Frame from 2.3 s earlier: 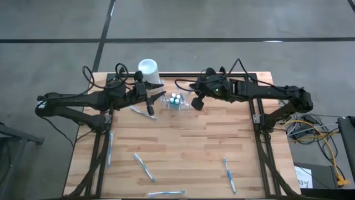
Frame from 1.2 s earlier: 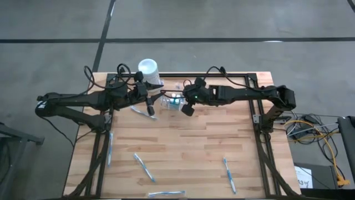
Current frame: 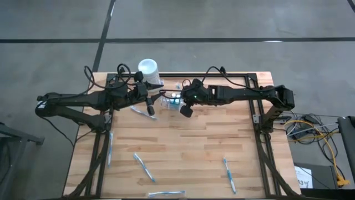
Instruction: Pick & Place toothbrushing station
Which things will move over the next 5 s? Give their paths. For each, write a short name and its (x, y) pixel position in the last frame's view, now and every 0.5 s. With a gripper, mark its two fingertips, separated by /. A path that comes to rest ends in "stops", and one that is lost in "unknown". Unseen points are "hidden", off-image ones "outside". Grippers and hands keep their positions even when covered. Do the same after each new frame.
wrapped blue toothbrush: (182, 101) (183, 101) (183, 99) (183, 99) (183, 100) (184, 101) (187, 104) stops
robot's right gripper: (181, 97)/(181, 97) (182, 97)/(182, 97) (180, 95)/(180, 95) (179, 94)/(179, 94) (179, 96)/(180, 93) (176, 97)/(178, 92) (185, 97)/(186, 92) (201, 98)/(202, 94) (207, 116)/(206, 113) (212, 120)/(212, 118) (215, 132)/(216, 130)

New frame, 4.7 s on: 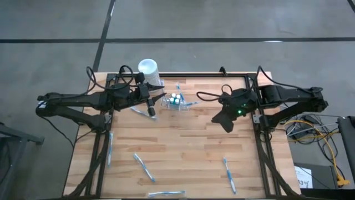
wrapped blue toothbrush: (230, 176) (230, 176) (230, 176) (230, 176) (230, 176) (230, 176) (230, 176) (229, 175) (226, 172) (219, 164) (214, 151)
robot's right gripper: (212, 122)/(212, 120) (218, 140)/(219, 138) (229, 155)/(231, 155) (227, 158)/(229, 158) (227, 157)/(229, 157) (226, 163)/(230, 162) (223, 165)/(228, 163) (223, 164)/(226, 162) (220, 160)/(221, 160) (211, 154)/(212, 154) (210, 141)/(210, 141)

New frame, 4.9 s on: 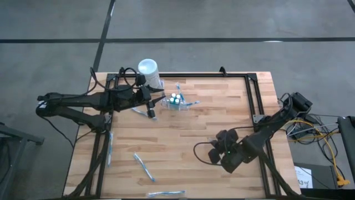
wrapped blue toothbrush: (215, 152) (211, 144) (208, 134) (203, 122) (196, 108) (190, 97) (186, 90) (185, 90) (183, 91) (181, 95) (180, 96)
robot's right gripper: (211, 142)/(211, 142) (208, 135)/(208, 134) (204, 125)/(205, 125) (201, 117)/(202, 116) (192, 103)/(193, 102) (188, 91)/(188, 91) (185, 83)/(185, 83) (186, 80)/(186, 79) (182, 82)/(182, 82) (179, 90)/(179, 89) (178, 89)/(179, 87)

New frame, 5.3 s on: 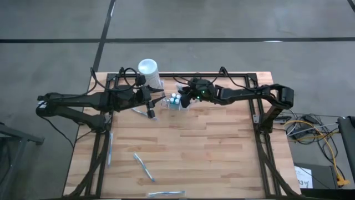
robot's right gripper: (178, 91)/(180, 89) (180, 93)/(183, 90) (187, 85)/(189, 82) (190, 88)/(192, 85) (187, 105)/(188, 101) (186, 108)/(187, 105) (189, 118)/(189, 115) (197, 116)/(197, 114) (209, 115)/(209, 112) stops

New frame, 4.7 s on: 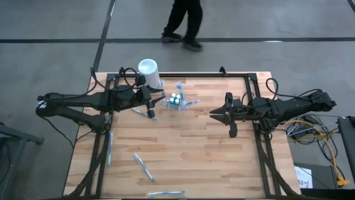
robot's left gripper: (163, 90)/(165, 96) (160, 98)/(161, 103) (155, 107)/(156, 112) (144, 115)/(146, 119) (138, 112)/(139, 116) (135, 108)/(136, 113) (132, 104)/(134, 109) (129, 102)/(130, 106) (133, 99)/(134, 103) (130, 105)/(131, 109) (131, 104)/(130, 111)

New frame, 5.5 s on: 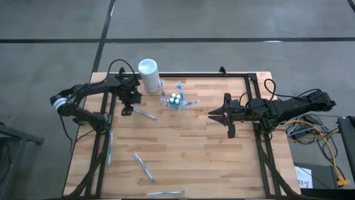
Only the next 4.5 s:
wrapped blue toothbrush: (144, 113) (144, 113) (144, 113) (144, 113) (144, 113) (143, 111) (143, 105) (143, 98) (147, 93) (152, 91)
robot's left gripper: (133, 104)/(132, 110) (134, 105)/(133, 112) (137, 104)/(136, 111) (137, 102)/(136, 109) (133, 105)/(132, 112) (132, 108)/(132, 111) (132, 107)/(132, 109) (130, 102)/(130, 104) (134, 98)/(134, 100) (141, 96)/(141, 98)

